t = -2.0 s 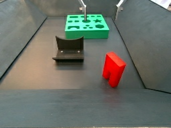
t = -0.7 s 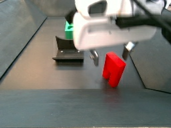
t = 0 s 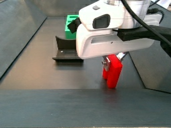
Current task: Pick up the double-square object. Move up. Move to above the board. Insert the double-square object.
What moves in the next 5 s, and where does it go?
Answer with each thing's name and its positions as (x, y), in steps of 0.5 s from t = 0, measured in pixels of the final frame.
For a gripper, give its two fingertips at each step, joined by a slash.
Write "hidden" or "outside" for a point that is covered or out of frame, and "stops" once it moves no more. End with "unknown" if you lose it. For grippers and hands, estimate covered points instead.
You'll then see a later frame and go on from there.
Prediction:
red double-square block: (112, 70) (114, 70) (116, 62) (117, 54) (113, 32) (113, 13) (104, 1) hidden hidden hidden hidden
gripper: (106, 69)/(116, 67) (107, 69)/(118, 67) (107, 68)/(118, 66) (109, 53)/(121, 51) (104, 31)/(117, 29) (104, 6)/(118, 4) outside outside outside outside outside

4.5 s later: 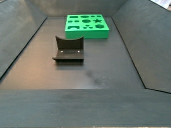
red double-square block: hidden hidden hidden hidden hidden hidden hidden (74, 1) (72, 3) (73, 6) (74, 10)
gripper: outside outside outside outside outside outside outside outside outside/(71, 1) (73, 6)/(73, 8) (74, 9)/(74, 11)

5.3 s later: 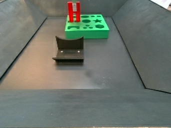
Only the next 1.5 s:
red double-square block: (74, 12) (75, 13) (75, 16) (74, 20)
gripper: (74, 9)/(75, 11) (73, 9)/(73, 11) (76, 12)/(75, 14) (74, 18)/(74, 20)

